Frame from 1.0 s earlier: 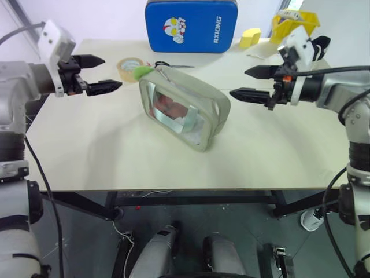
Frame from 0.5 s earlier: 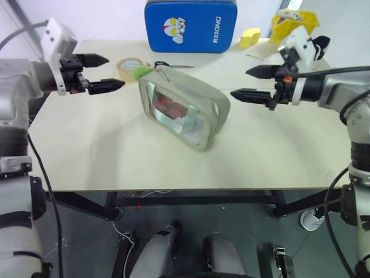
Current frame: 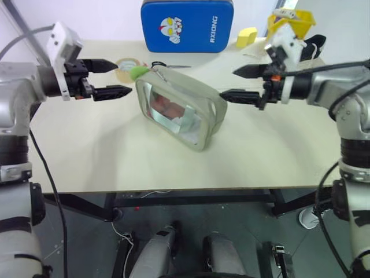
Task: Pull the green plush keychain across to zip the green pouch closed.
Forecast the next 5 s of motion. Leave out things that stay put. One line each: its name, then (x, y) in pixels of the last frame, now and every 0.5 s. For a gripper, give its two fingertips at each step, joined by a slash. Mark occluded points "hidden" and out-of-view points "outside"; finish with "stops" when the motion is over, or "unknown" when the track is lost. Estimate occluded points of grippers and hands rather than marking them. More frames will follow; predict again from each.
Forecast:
green pouch with clear window: (182, 108) (180, 108) (180, 108) (175, 105) (190, 103) (191, 101) (192, 100) (193, 101) (192, 103) (188, 108) (191, 108)
green plush keychain: (140, 72) (139, 73) (139, 73) (132, 80) (145, 82) (146, 83) (147, 79) (148, 83) (146, 85) (140, 96) (142, 96)
left gripper: (132, 90)/(119, 67) (136, 97)/(123, 73) (139, 102)/(126, 76) (140, 103)/(127, 78) (140, 101)/(126, 77) (135, 98)/(120, 75) (136, 101)/(121, 76) (134, 97)/(117, 72) (134, 97)/(117, 72) (132, 97)/(116, 72) (118, 97)/(99, 78)
right gripper: (219, 95)/(232, 73) (204, 101)/(215, 77) (182, 117)/(191, 90) (195, 109)/(200, 102) (217, 106)/(219, 91) (197, 79)/(201, 58) (187, 103)/(189, 86) (182, 95)/(190, 68) (185, 94)/(188, 87) (182, 101)/(185, 94) (217, 94)/(222, 75)

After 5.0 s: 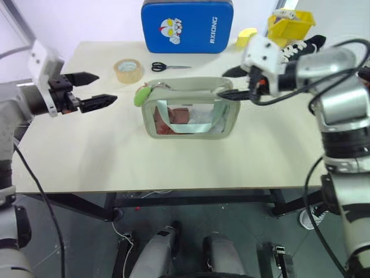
green pouch with clear window: (191, 108) (192, 108) (187, 108) stops
green plush keychain: (142, 96) (144, 96) (139, 93) (166, 60) (179, 84) (178, 82) (177, 82) (178, 84) (178, 84) (201, 79) (247, 68)
left gripper: (118, 97)/(99, 78) (137, 102)/(122, 81) (144, 102)/(138, 93) (166, 68)/(163, 62) (165, 94)/(158, 76) (144, 110)/(138, 97) (145, 105)/(142, 103) stops
right gripper: (217, 94)/(222, 75) (225, 104)/(229, 96) (220, 106)/(224, 100) (217, 105)/(221, 99) (216, 105)/(220, 98) (215, 103)/(219, 97) (211, 101)/(215, 93) (201, 87)/(205, 69) (180, 88)/(182, 71) (198, 85)/(203, 75) (241, 82)/(246, 75)

